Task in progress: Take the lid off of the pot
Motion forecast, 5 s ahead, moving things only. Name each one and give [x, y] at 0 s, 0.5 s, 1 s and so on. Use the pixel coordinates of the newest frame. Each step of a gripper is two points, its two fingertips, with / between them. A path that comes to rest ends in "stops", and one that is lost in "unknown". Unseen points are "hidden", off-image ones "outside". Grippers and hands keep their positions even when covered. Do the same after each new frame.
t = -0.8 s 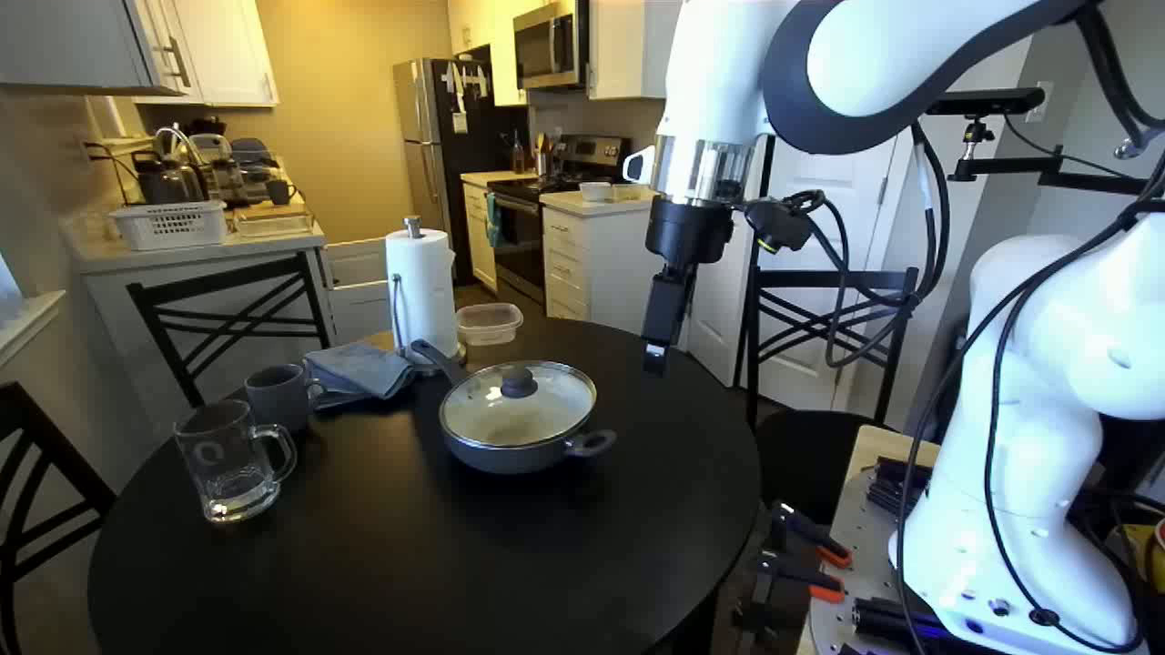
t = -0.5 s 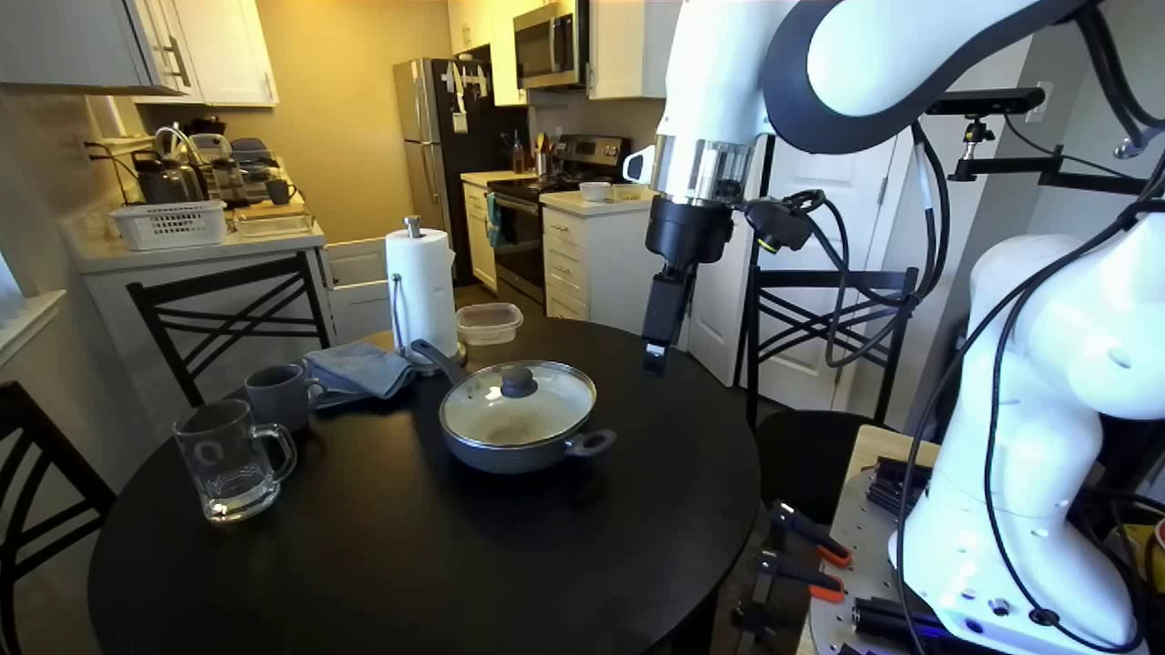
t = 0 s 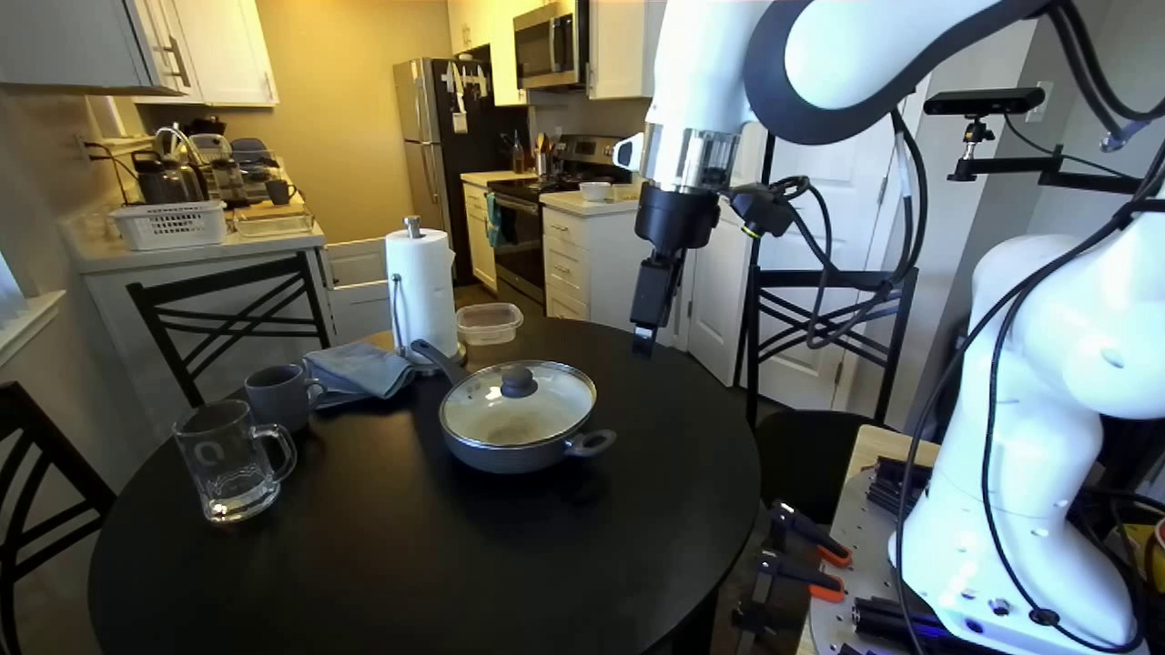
gripper: [658, 325]/[641, 355] [612, 303]/[592, 329] [569, 330]/[548, 355] [560, 321]/[541, 345] [556, 322]/[535, 345] [557, 352]/[536, 374] [539, 375]/[522, 400] [526, 364]/[508, 390] stops

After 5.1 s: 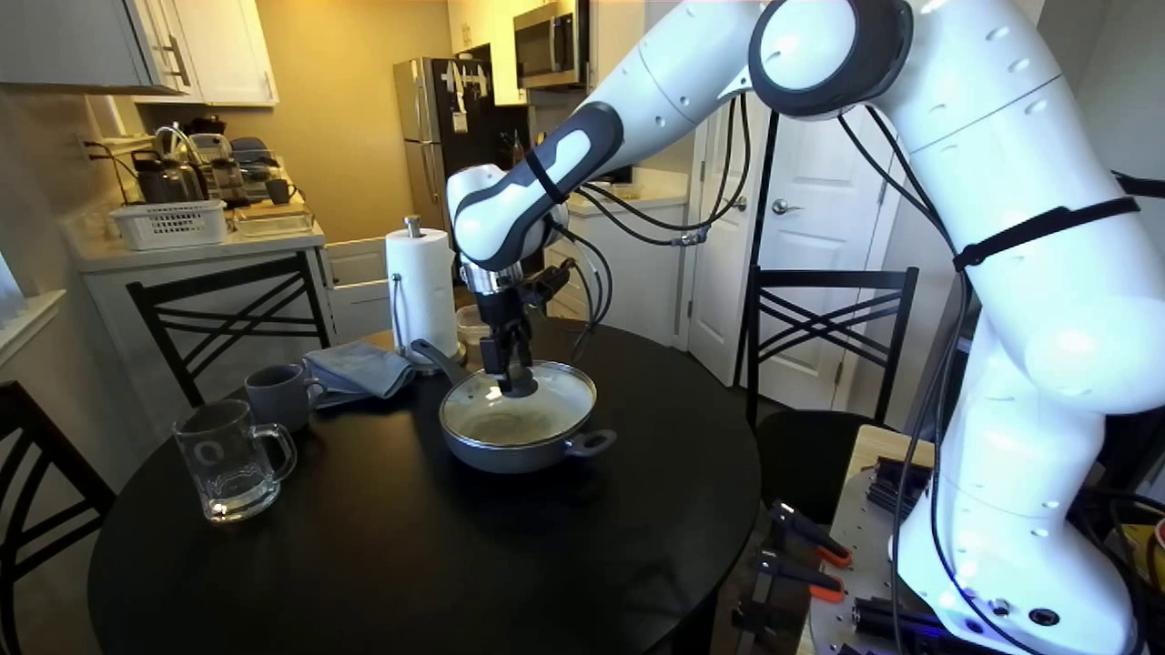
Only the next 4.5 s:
glass pot lid: [519, 402] [518, 402] [515, 396] [516, 369] [554, 359] [593, 348] [623, 348] [631, 375] stops
gripper: [527, 367]/[508, 390] [524, 375]/[512, 390] [523, 377]/[510, 390] [518, 335]/[504, 347] [562, 291]/[545, 298] [616, 296]/[597, 301] [633, 333]/[611, 339] [641, 358]/[619, 364] [639, 358]/[615, 364] [637, 343]/[602, 352]

